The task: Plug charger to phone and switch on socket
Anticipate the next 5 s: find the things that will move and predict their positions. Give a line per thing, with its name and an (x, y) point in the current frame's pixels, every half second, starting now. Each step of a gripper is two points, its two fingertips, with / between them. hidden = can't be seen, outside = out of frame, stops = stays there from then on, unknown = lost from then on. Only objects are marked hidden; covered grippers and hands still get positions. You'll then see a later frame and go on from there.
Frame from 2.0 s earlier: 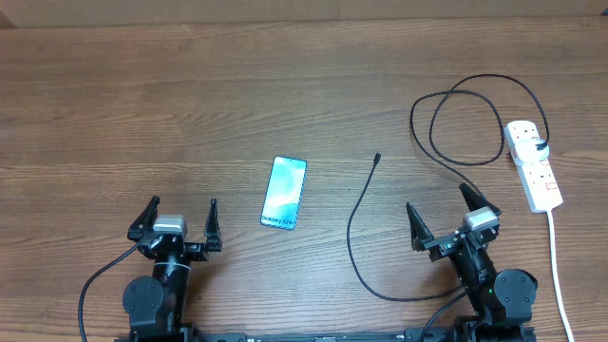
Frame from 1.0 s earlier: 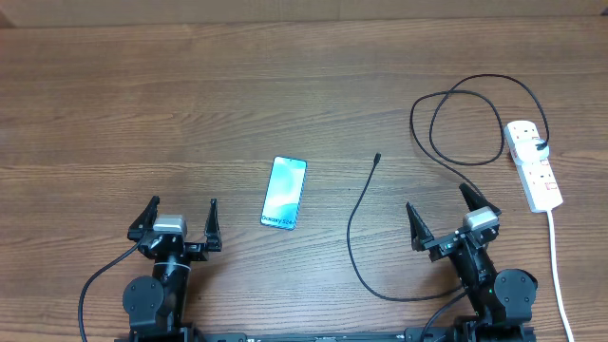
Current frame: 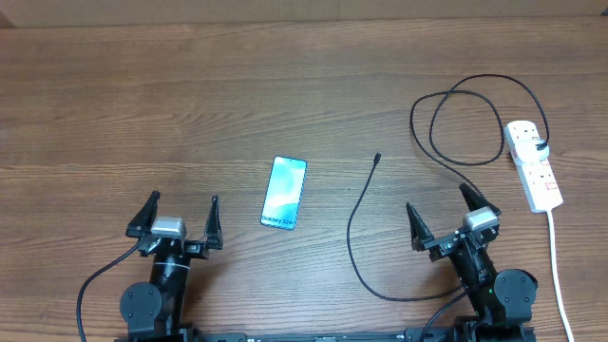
Galaxy phone with blue screen: (283, 193) (283, 193) (283, 193) (283, 193) (283, 193) (283, 193) (283, 193) (284, 193) (283, 190) (276, 179) (277, 179)
robot's left gripper: (159, 192)/(213, 199) (148, 203)/(207, 207) (169, 173)/(225, 164) (236, 162)/(236, 162) (234, 173)/(272, 167) (261, 165)/(308, 167) (263, 188)/(307, 192) (259, 197)/(301, 201) (262, 192)/(294, 194) (249, 182)/(291, 182) (257, 181)/(291, 181)

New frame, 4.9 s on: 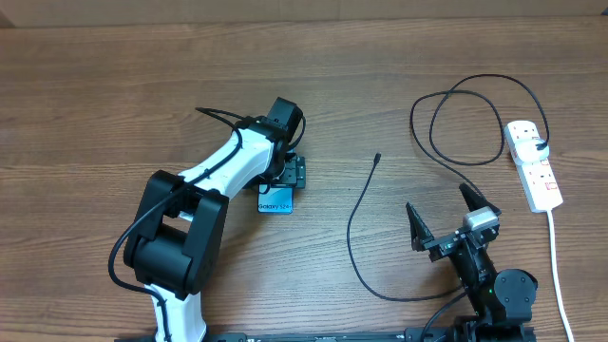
Galaxy phone with blue screen: (276, 179) (278, 181) (282, 171) (283, 177) (283, 183) (283, 183) (284, 187) (286, 185) (289, 187) (291, 188) (284, 187)
robot's left gripper: (256, 181)/(292, 181) (260, 183)/(291, 183) (263, 172)/(297, 172) (265, 172)/(298, 171) (261, 182)/(302, 181) (263, 180)/(300, 180) (266, 185)/(298, 184) (267, 183)/(301, 179) (265, 183)/(305, 176) (271, 190)/(305, 188) (262, 188)/(294, 186)
robot's right gripper: (411, 204)/(459, 186) (411, 204)/(459, 186) (411, 204)/(459, 186) (411, 204)/(459, 186) (411, 204)/(459, 186) (411, 204)/(459, 186) (405, 208)/(450, 186) (401, 199)/(438, 181) (373, 173)/(392, 171) (372, 184)/(393, 187) (354, 190)/(379, 190)

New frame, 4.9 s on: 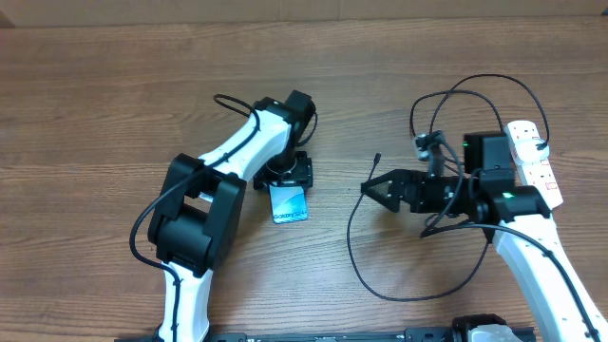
Galaxy phone with blue screen: (286, 187) (277, 184) (284, 191) (286, 190) (290, 184) (293, 173) (293, 161) (293, 150) (289, 143) (279, 142) (270, 141)
robot's left gripper: (266, 189)/(298, 187) (260, 186)/(292, 183) (267, 192)/(298, 190) (271, 193)/(302, 190) (268, 193)/(307, 187) (295, 172)/(318, 162) (313, 149)/(317, 145) (320, 139)/(320, 139) (290, 134)/(290, 134) (282, 132)/(282, 132) (282, 131)/(282, 131)
robot's right gripper: (364, 189)/(388, 190) (305, 197)/(331, 200) (289, 198)/(310, 205) (279, 207)/(294, 210) (288, 207)/(288, 208) (294, 184)/(294, 184) (296, 172)/(296, 172) (290, 163)/(298, 177) (323, 138)/(327, 153) (337, 172)/(363, 196) (367, 143)/(389, 149)

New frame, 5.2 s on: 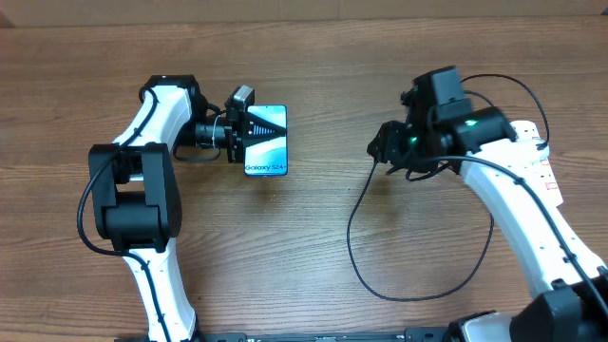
black charger cable plug: (377, 159) hidden hidden hidden hidden hidden hidden hidden hidden hidden (366, 186)
robot's right gripper: (372, 152)/(392, 158) (377, 160)/(388, 163) (377, 160)/(388, 163) (377, 164)/(387, 167) (374, 162)/(381, 164) (378, 163)/(378, 163) (377, 160)/(381, 161) (381, 168)/(381, 168) (397, 183)/(397, 183) (397, 190)/(397, 190) (361, 186)/(361, 186)

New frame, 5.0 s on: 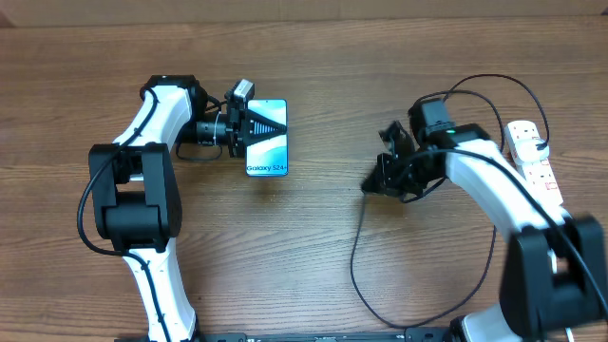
Galaxy phone with blue screen: (267, 138) (271, 138) (270, 117) (269, 109) (269, 108) (278, 112) (279, 111) (278, 109) (276, 107) stops
black charger cable plug: (366, 186) (330, 189) (307, 178) (294, 167) (287, 171) (285, 169) (283, 166) (282, 164) (280, 161) (274, 161) (273, 159)
robot's left gripper: (282, 129)/(282, 128) (289, 129)/(289, 129) (289, 103)/(289, 103) (290, 100)/(290, 100) (290, 100)/(290, 100) (301, 105)/(301, 104) (300, 104)/(300, 104) (300, 103)/(300, 103) (298, 100)/(298, 100) stops
robot's right gripper: (361, 186)/(361, 186) (326, 203)/(326, 203) (303, 186)/(303, 186) (296, 174)/(296, 174) (289, 178)/(289, 178) (287, 176)/(287, 176) (285, 171)/(285, 171) (284, 169)/(284, 169) (282, 166)/(282, 166) (275, 165)/(275, 165) (275, 163)/(275, 163)

